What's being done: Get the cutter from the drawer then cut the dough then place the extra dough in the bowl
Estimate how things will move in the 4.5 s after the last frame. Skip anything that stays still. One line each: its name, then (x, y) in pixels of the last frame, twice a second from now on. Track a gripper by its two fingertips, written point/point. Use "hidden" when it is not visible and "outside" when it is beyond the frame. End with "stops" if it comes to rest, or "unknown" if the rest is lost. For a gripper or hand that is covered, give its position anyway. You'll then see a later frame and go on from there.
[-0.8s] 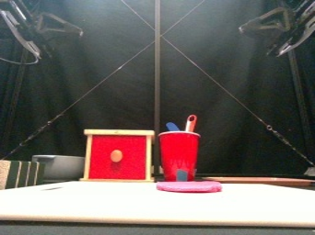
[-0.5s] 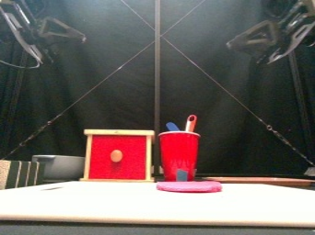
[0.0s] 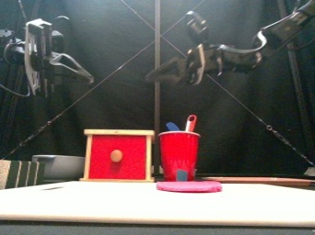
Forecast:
left gripper: (93, 79)/(89, 83) (96, 88)/(92, 91) (107, 100)/(100, 110) (118, 112)/(108, 129) (121, 140)/(105, 162) (127, 150)/(115, 167) (125, 152)/(115, 166) (124, 153)/(115, 166) (123, 154)/(115, 166) (120, 154)/(110, 165)
right gripper: (146, 77)/(149, 80) (107, 119)/(110, 122) (108, 124)/(111, 126) (109, 129)/(112, 130) (110, 130)/(113, 131) (109, 130)/(113, 131) (109, 129)/(112, 131) stops

